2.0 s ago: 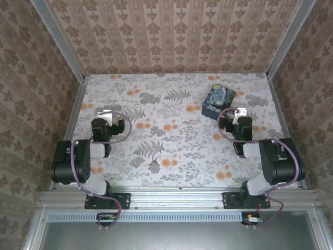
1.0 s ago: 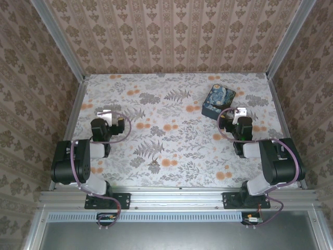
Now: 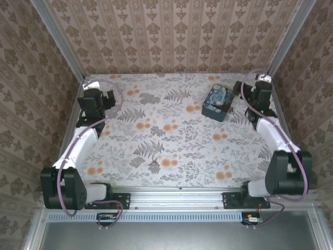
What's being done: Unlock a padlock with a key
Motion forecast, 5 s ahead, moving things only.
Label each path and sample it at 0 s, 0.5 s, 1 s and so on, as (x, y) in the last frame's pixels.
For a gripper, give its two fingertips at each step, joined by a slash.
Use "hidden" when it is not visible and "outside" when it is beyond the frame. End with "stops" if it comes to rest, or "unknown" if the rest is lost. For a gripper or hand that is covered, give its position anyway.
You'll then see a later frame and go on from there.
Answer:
blue Starry Night tin box: (219, 103) (215, 103) (205, 105) (178, 109) stops
small metal padlock: (231, 111) (228, 110) hidden hidden hidden hidden (183, 125) (183, 125) (183, 125) (183, 125) hidden
small keys on a ring: (154, 162) (154, 162) (154, 162) (154, 162) (154, 162) hidden hidden hidden (155, 162) (159, 144) (165, 129)
robot's left gripper: (87, 96)/(107, 91) (131, 114)/(150, 115) (135, 118)/(154, 120) (136, 120)/(154, 120) (142, 127)/(156, 124) (155, 149)/(159, 150) (155, 158)/(158, 159) (157, 160)/(160, 161) (158, 158)/(158, 158) (157, 139)/(157, 139) (165, 118)/(165, 118)
robot's right gripper: (240, 83)/(258, 89) (229, 87)/(243, 95) (204, 100)/(217, 105) (167, 119)/(180, 120) (167, 120)/(182, 120) (185, 135)/(198, 135) (189, 134)/(202, 135) (188, 134)/(201, 135) (188, 133)/(201, 134) (178, 137)/(187, 136) (168, 128)/(171, 127)

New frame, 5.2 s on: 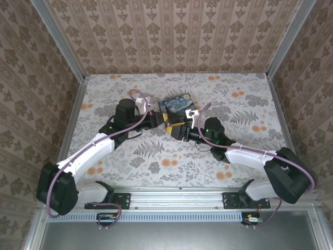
small keys on a ring: (168, 124) (167, 124) (167, 123) (167, 125) (171, 135) (174, 146) (177, 154) (176, 154) (176, 154) (176, 154) (173, 148)
robot's left gripper: (167, 116)/(167, 116) (167, 117)/(167, 117) (167, 117)/(167, 117) (167, 116)/(167, 116) (168, 118)/(168, 118) (170, 152)/(175, 153) (170, 152)/(177, 151) (170, 151)/(176, 149) (172, 150)/(176, 148) (173, 149)/(174, 149) (174, 147)/(174, 147)
robot's right gripper: (168, 128)/(171, 126) (170, 123)/(174, 121) (166, 123)/(169, 122) (166, 123)/(167, 122) (169, 123)/(170, 122) (197, 123)/(202, 125) (198, 132)/(203, 133) (196, 132)/(201, 133) (195, 133)/(200, 135) (195, 133)/(199, 135) (191, 137)/(195, 138)

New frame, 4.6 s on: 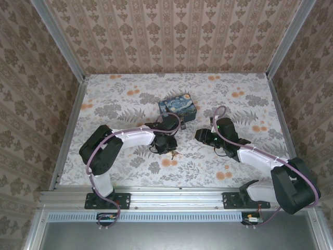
small keys on a ring: (175, 154) (172, 147) (172, 139) (172, 136) (171, 135) (170, 134) (170, 133) (169, 132) (170, 132) (171, 133) (173, 134)
robot's left gripper: (173, 149)/(174, 149) (175, 144)/(175, 144) (172, 132)/(172, 132) (171, 129)/(171, 129) (170, 130)/(170, 130) (168, 130)/(168, 130) (169, 129)/(169, 129) (168, 128)/(168, 128) (169, 128)/(169, 128) (168, 128)/(168, 128) (160, 126)/(162, 123)
robot's right gripper: (195, 133)/(199, 135) (188, 139)/(193, 140) (178, 140)/(181, 139) (171, 138)/(173, 137) (169, 133)/(172, 133) (169, 134)/(171, 134) (168, 133)/(171, 132) (169, 133)/(171, 132) (168, 133)/(170, 132) (169, 133)/(169, 133) (172, 133)/(172, 133)

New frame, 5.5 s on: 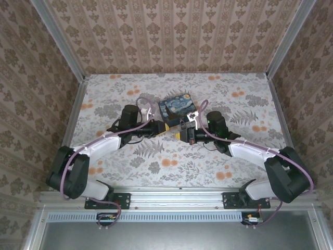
small keys on a ring: (175, 135) (175, 136) (175, 136) (175, 136) (174, 135) (175, 133) (177, 140) (180, 154) (178, 159) (178, 151) (178, 145)
robot's left gripper: (167, 129)/(169, 127) (169, 127)/(170, 127) (173, 132)/(173, 133) (171, 131)/(172, 131) (172, 132)/(173, 132) (173, 133)/(173, 133) (173, 134)/(173, 134) (179, 151)/(179, 151) (175, 157)/(175, 157) (176, 148)/(176, 148) (176, 142)/(176, 142)
robot's right gripper: (176, 135)/(176, 135) (177, 136)/(177, 136) (177, 136)/(177, 136) (177, 135)/(177, 135) (177, 134)/(177, 134) (177, 131)/(177, 131) (177, 132)/(178, 132) (182, 132)/(186, 132) (182, 138)/(186, 138) (178, 145)/(182, 144) (178, 142)/(180, 141)

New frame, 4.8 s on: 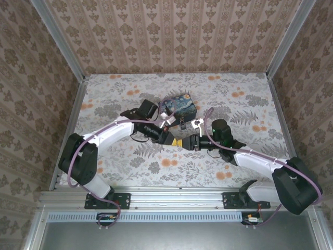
small keys on a ring: (178, 145) (177, 143) (178, 141) (178, 141) (178, 142) (178, 141) (178, 142) (180, 142) (197, 135) (207, 131) (210, 130)
robot's left gripper: (177, 144)/(177, 144) (175, 139)/(175, 139) (176, 141)/(176, 141) (176, 140)/(176, 140) (176, 140)/(176, 140) (176, 139)/(176, 139) (176, 140)/(176, 140) (176, 138)/(177, 138) (171, 128)/(178, 128) (178, 127)/(188, 125) (181, 125)/(189, 122)
robot's right gripper: (178, 142)/(180, 141) (178, 142)/(180, 141) (180, 137)/(182, 136) (179, 138)/(180, 137) (178, 139)/(179, 138) (178, 139)/(179, 138) (179, 139)/(179, 139) (180, 139)/(180, 139) (196, 135)/(196, 135) (212, 131)/(212, 131) (212, 130)/(212, 130)

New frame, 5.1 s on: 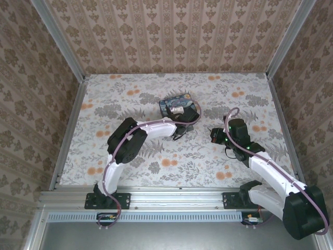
blue Starry Night tin box: (177, 109) (177, 109) (178, 110) (178, 112) (178, 115) (178, 118) (177, 118) stops
small keys on a ring: (210, 130) (209, 133) (204, 138) (195, 141) (190, 138) (185, 135) (184, 135) (182, 134) (182, 133) (180, 132) (179, 131)
robot's left gripper: (180, 125)/(188, 123) (181, 126)/(186, 124) (181, 127)/(185, 125) (179, 123)/(181, 119) (178, 126)/(180, 122) (178, 127)/(180, 123) (177, 127)/(179, 123) stops
robot's right gripper: (212, 131)/(212, 131) (211, 133)/(211, 133) (207, 139)/(207, 139) (196, 140)/(196, 140) (188, 139)/(188, 139) (187, 135)/(187, 135) (184, 133)/(184, 133) (183, 133)/(183, 133) (182, 133)/(182, 133) (182, 131)/(182, 131) (180, 130)/(180, 130)

